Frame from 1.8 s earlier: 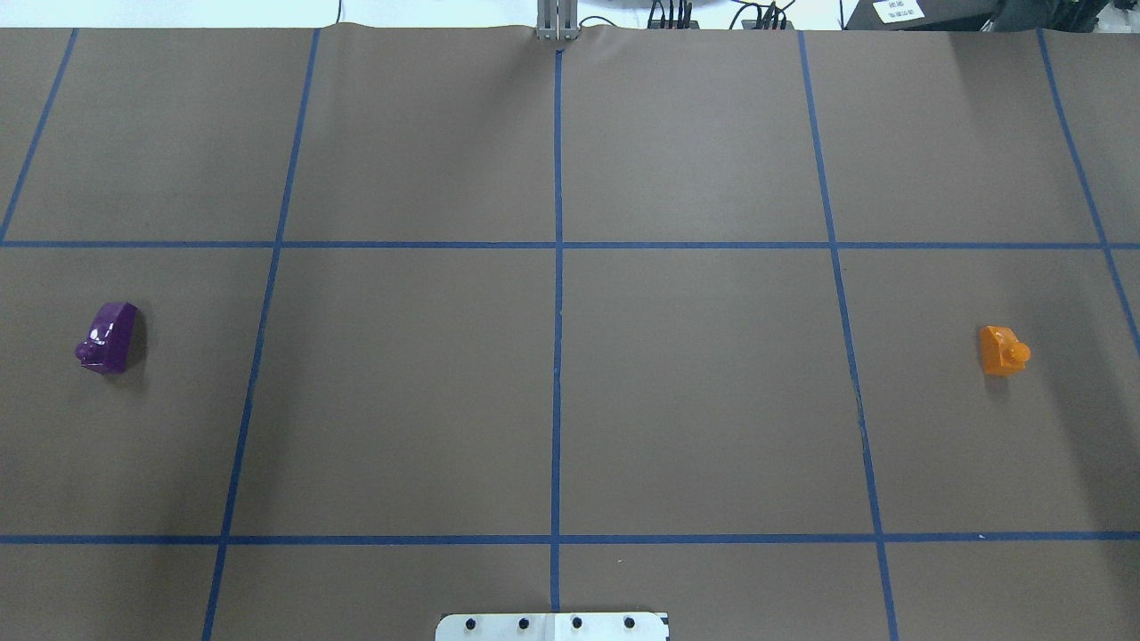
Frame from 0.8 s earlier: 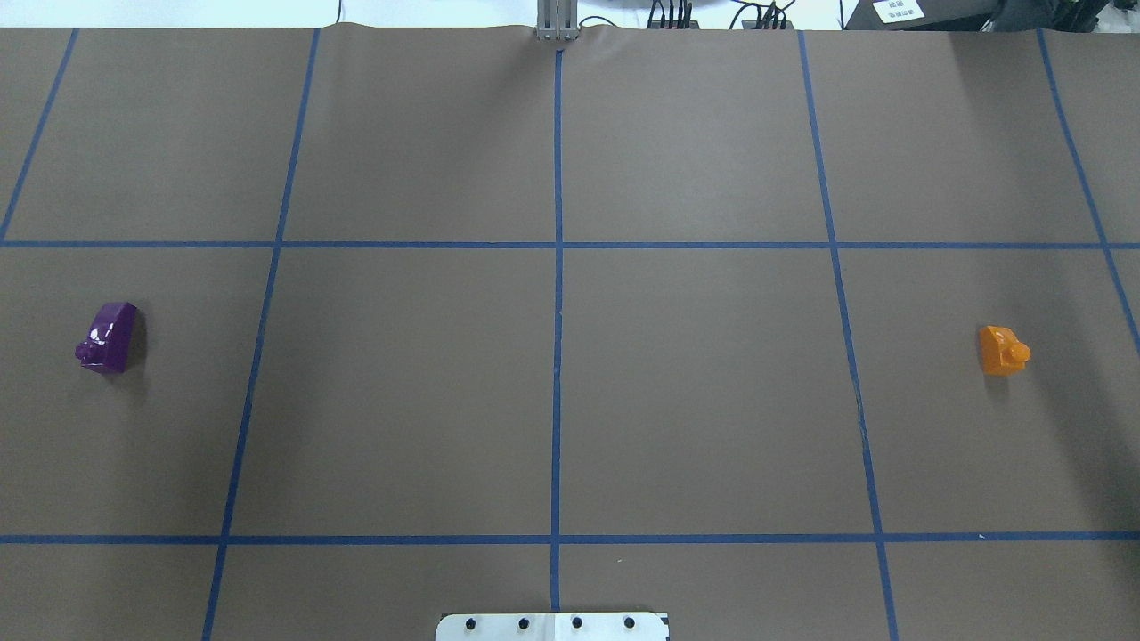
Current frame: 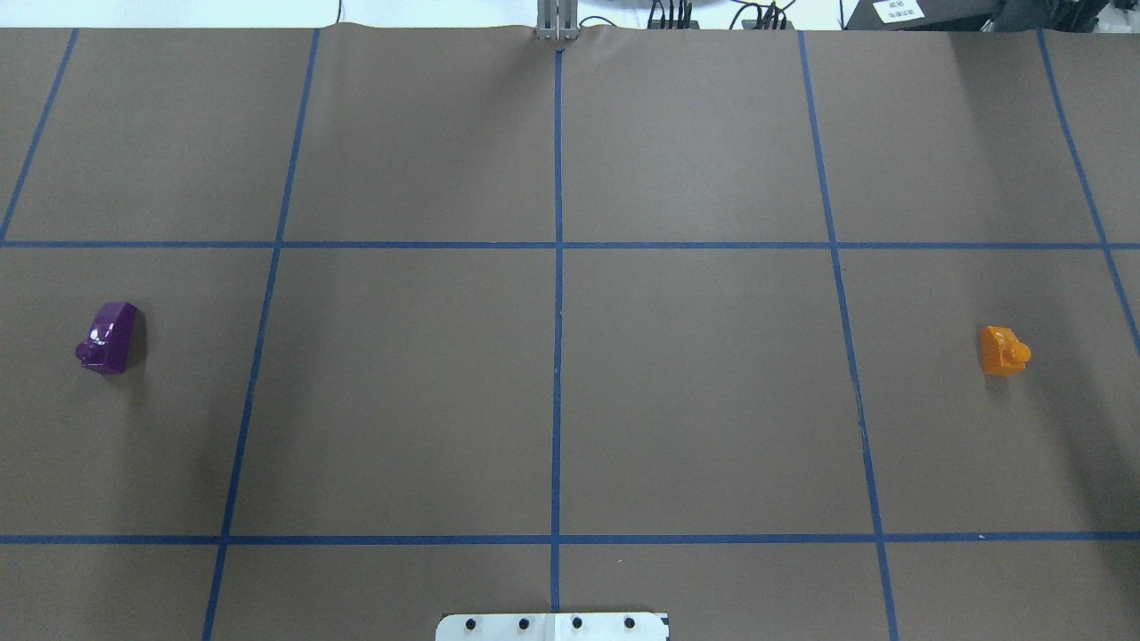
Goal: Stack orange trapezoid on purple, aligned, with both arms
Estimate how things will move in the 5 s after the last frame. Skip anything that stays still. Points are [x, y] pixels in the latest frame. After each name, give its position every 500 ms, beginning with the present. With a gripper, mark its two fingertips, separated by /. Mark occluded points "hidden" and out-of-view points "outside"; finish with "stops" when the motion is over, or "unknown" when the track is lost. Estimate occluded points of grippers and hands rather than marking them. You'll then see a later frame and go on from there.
purple trapezoid block: [109, 337] [109, 337] [109, 337] [109, 337] [108, 337] [106, 337] [122, 325] [210, 292] [328, 313] [451, 345] [534, 366]
robot's left gripper: outside [26, 307]/[93, 311] [62, 330]/[126, 340] [75, 327]/[137, 339] [92, 331]/[133, 339] [101, 333]/[130, 339] [122, 323]/[144, 327] [205, 286]/[229, 288] [359, 308]/[384, 310] [478, 352]/[504, 353] [532, 370]/[558, 371]

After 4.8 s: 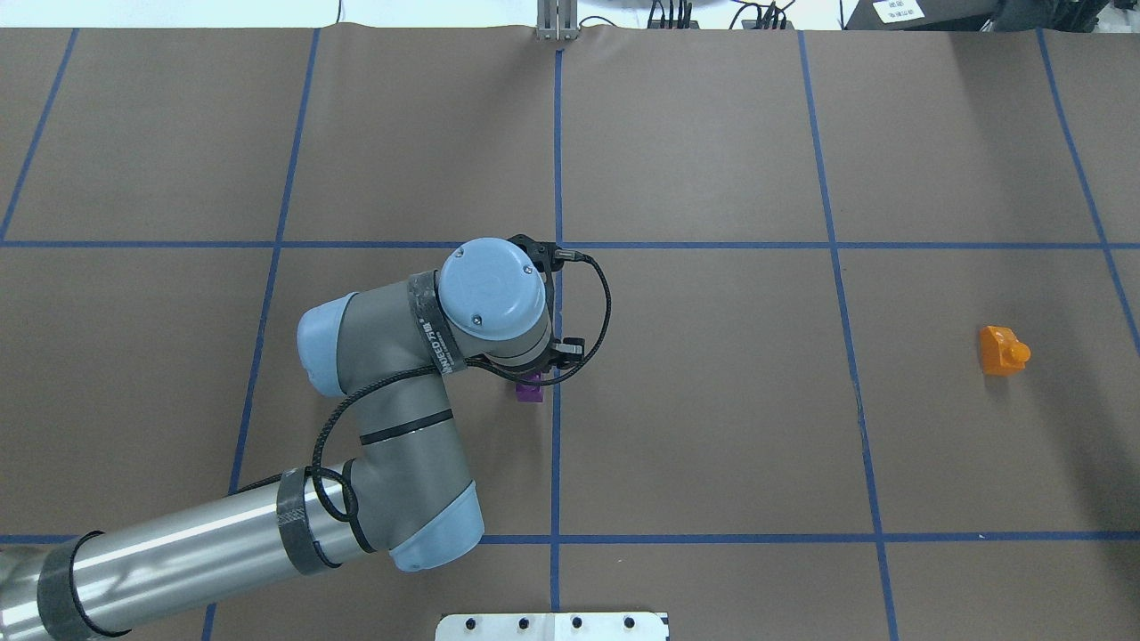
purple trapezoid block: [531, 365] [539, 368] [548, 371] stops
robot's left gripper: [524, 364]/[549, 365] [537, 373]/[562, 374] [545, 372]/[570, 372] [545, 371]/[570, 372] [544, 372]/[569, 372] [546, 372]/[571, 373] [547, 372]/[572, 373] [547, 372]/[572, 373] [548, 372]/[573, 373] [547, 371]/[574, 373] [533, 367]/[588, 370]

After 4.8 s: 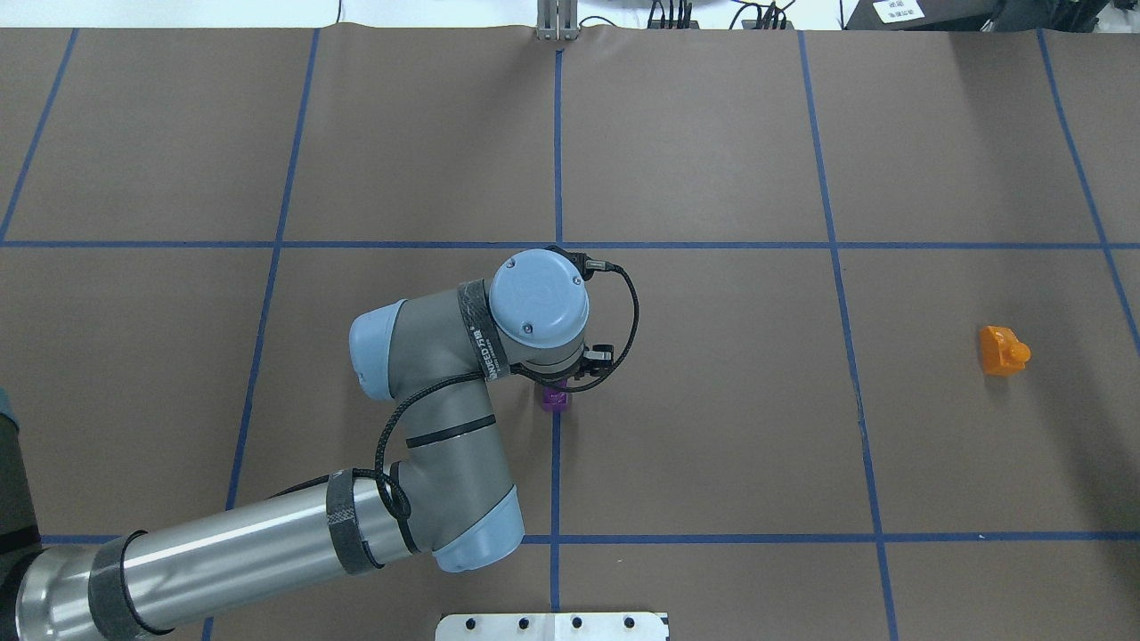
orange trapezoid block: [1003, 351] [1003, 351] [1003, 351] [1003, 351] [1003, 351] [1003, 351] [1001, 350] [987, 340] [914, 292] [792, 258] [659, 302]
robot's left gripper: [541, 371]/[580, 372] [516, 346]/[586, 350] [362, 318]/[436, 339] [146, 260]/[215, 297] [69, 233]/[135, 275] [66, 232]/[132, 275] [66, 232]/[132, 274] [61, 237]/[127, 279] outside/[55, 280] outside outside
robot's right gripper: outside outside outside [1063, 295]/[1134, 295] [1006, 326]/[1073, 329] [979, 341]/[1041, 342] [975, 356]/[1024, 356] [977, 352]/[1000, 352] [899, 297]/[923, 297] [772, 262]/[798, 262] [633, 313]/[661, 315]

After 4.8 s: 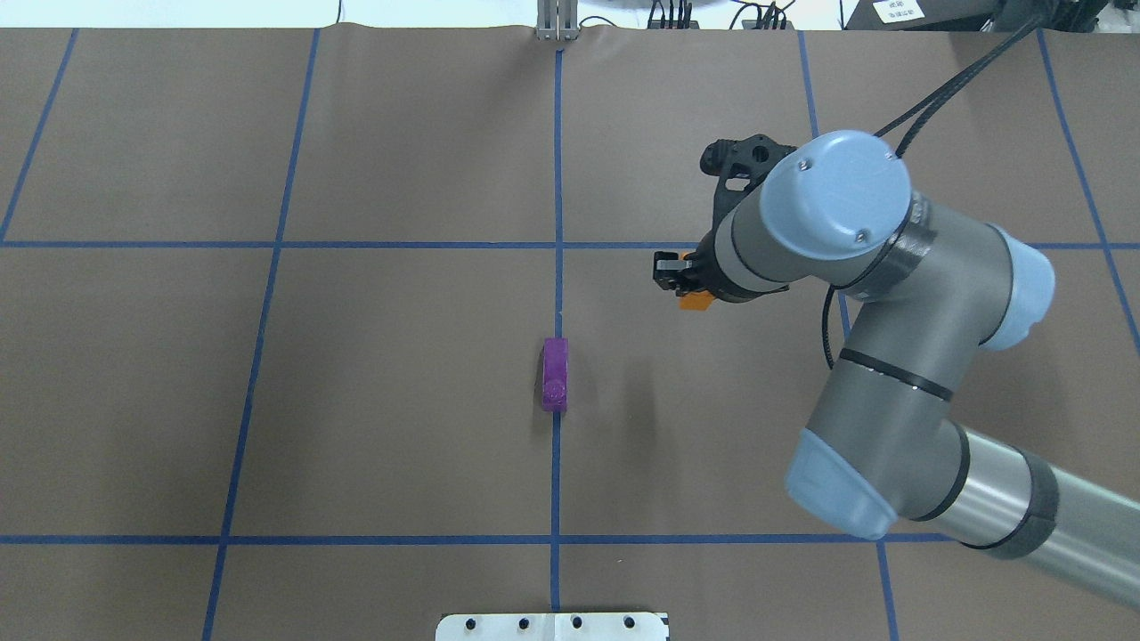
orange trapezoid block: [696, 281] [593, 339] hidden hidden hidden hidden hidden hidden hidden hidden hidden
robot's right gripper: [676, 290]/[704, 292] [576, 346]/[603, 348] [540, 375]/[567, 377] [543, 380]/[569, 381] [545, 382]/[571, 382] [539, 382]/[565, 381] [535, 380]/[562, 380] [539, 381]/[565, 380] [541, 383]/[566, 383] stops

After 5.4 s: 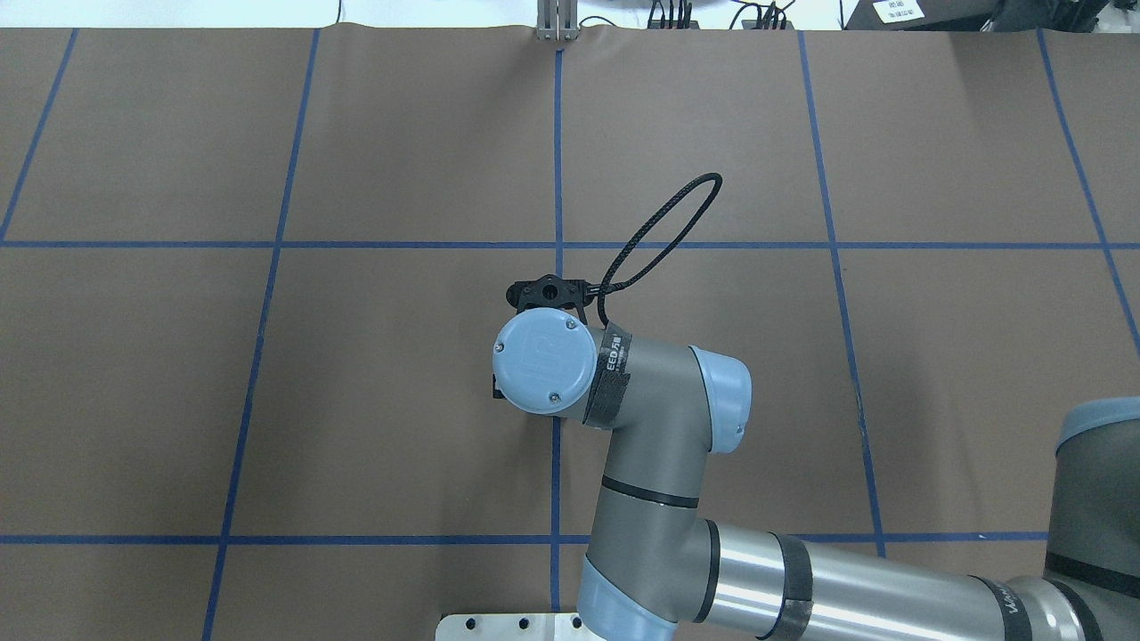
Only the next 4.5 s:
robot's right gripper: [543, 391]/[569, 390] [518, 388]/[588, 386] [583, 306]/[659, 305] [798, 192]/[874, 179] [1084, 188]/outside outside outside stops

